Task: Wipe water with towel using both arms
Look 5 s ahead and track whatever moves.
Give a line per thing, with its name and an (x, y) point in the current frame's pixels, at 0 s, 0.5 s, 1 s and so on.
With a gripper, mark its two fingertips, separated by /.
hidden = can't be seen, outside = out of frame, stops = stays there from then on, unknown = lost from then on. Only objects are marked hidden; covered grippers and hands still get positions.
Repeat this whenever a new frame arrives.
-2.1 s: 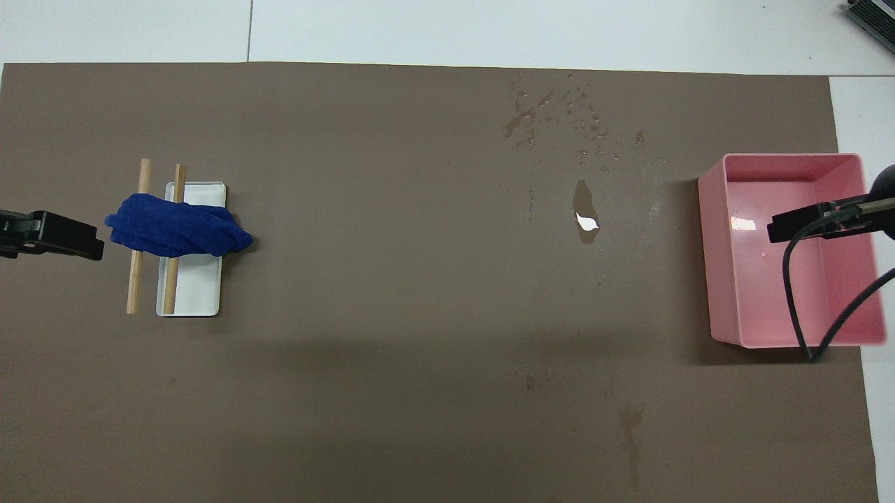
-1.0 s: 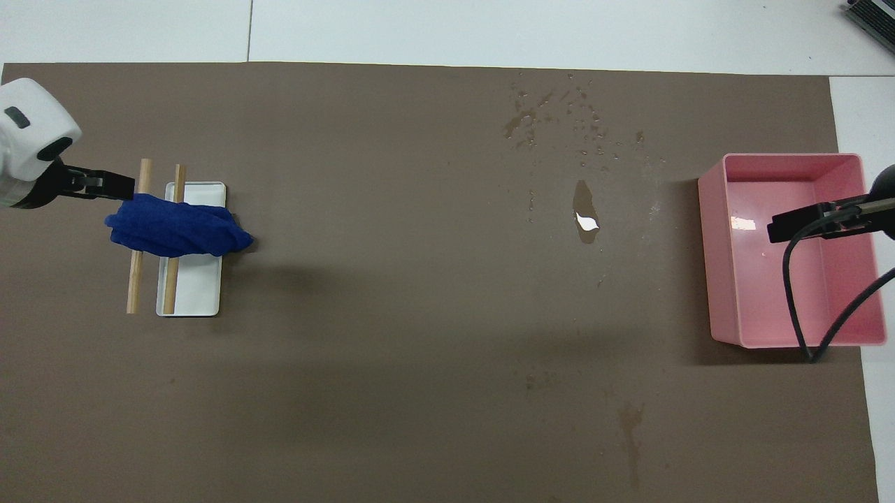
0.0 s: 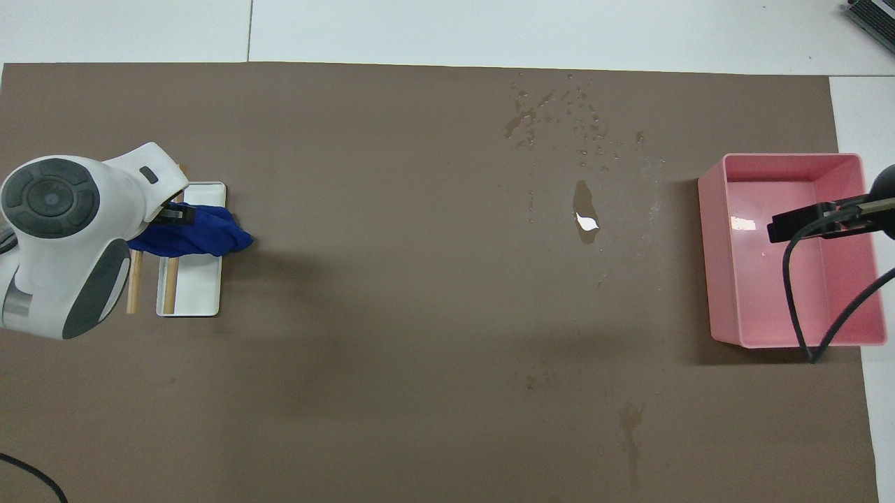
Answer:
blue towel: (176, 226) (177, 225) (173, 225) (210, 227) (327, 208) (437, 192) (537, 217) (544, 224) (552, 232) stops
robot's left gripper: (173, 212)/(108, 205) (157, 208)/(125, 204) (138, 203)/(126, 202) (163, 211)/(156, 215) (292, 188)/(290, 196) (418, 166)/(419, 175) (513, 202)/(515, 210) (519, 207)/(521, 216) (528, 214)/(530, 223) (537, 213)/(539, 222) (534, 211)/(537, 224)
robot's right gripper: (854, 224)/(776, 233) (860, 224)/(782, 233) (845, 224)/(768, 235) (829, 224)/(756, 238) (783, 235)/(717, 238) (696, 252)/(647, 220) (601, 248)/(576, 184) (582, 255)/(567, 189) (577, 250)/(565, 182) (551, 234)/(544, 200) (551, 226)/(546, 206)

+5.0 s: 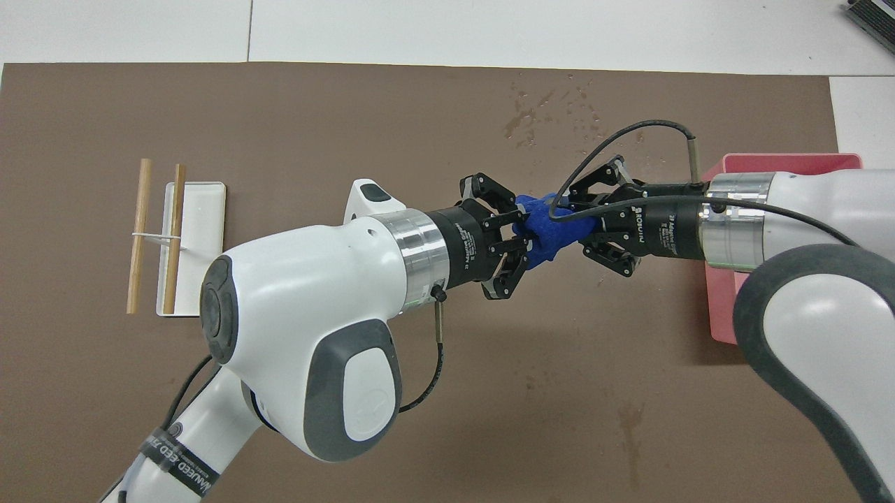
blue towel: (551, 229) (574, 263) (584, 282) (583, 278) (585, 247) (587, 212) (585, 191) (583, 179) (580, 161) (575, 142) (554, 132)
robot's left gripper: (534, 210)/(537, 224) (438, 139)/(449, 210) (337, 162)/(297, 211) (218, 205)/(150, 209) (134, 222)/(58, 223) (139, 228)/(63, 227) (115, 237)/(35, 238) (129, 240)/(50, 239) (121, 241)/(42, 241) stops
robot's right gripper: (551, 226)/(546, 206) (572, 263)/(563, 257) (591, 300)/(581, 299) (592, 272)/(583, 272) (584, 230)/(575, 230) (587, 192)/(578, 193) (583, 173)/(574, 174) (580, 160)/(571, 161) (580, 145)/(571, 146) (577, 125)/(568, 127) (548, 114)/(539, 115)

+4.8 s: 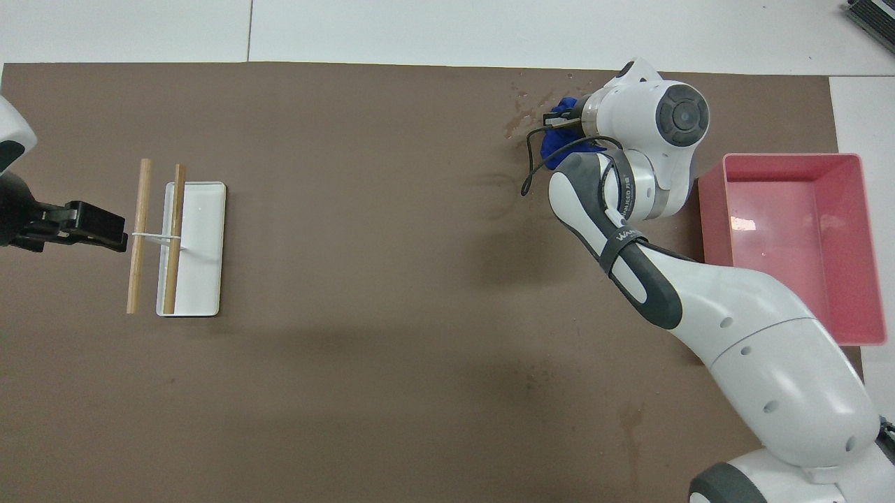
blue towel: (572, 134) (526, 129) (514, 129) (560, 114) (590, 109) (603, 121) (646, 151) (733, 188) (809, 214) (771, 261) (771, 261)
robot's right gripper: (564, 117)/(555, 118) (518, 112)/(510, 112) (500, 115)/(491, 114) (552, 100)/(544, 101) (581, 100)/(573, 102) (603, 109)/(594, 112) (652, 137)/(641, 141) (767, 178)/(754, 183) (836, 213)/(825, 218) (847, 213)/(799, 236) (792, 200)/(724, 222)

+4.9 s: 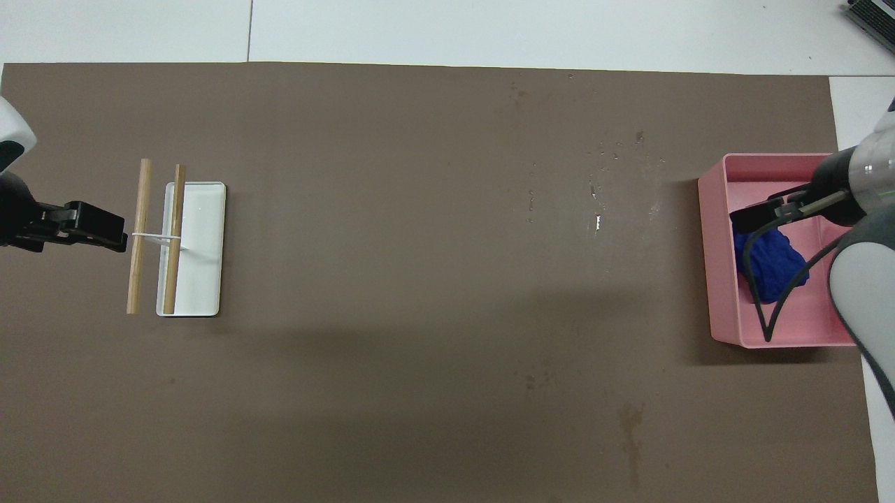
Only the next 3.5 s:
robot's right gripper: (801, 198)/(734, 220) (788, 209)/(716, 230) (800, 207)/(728, 226) (798, 211)/(727, 229) (798, 211)/(727, 229) (800, 208)/(726, 219) (817, 207)/(743, 217) (834, 208)/(759, 215)

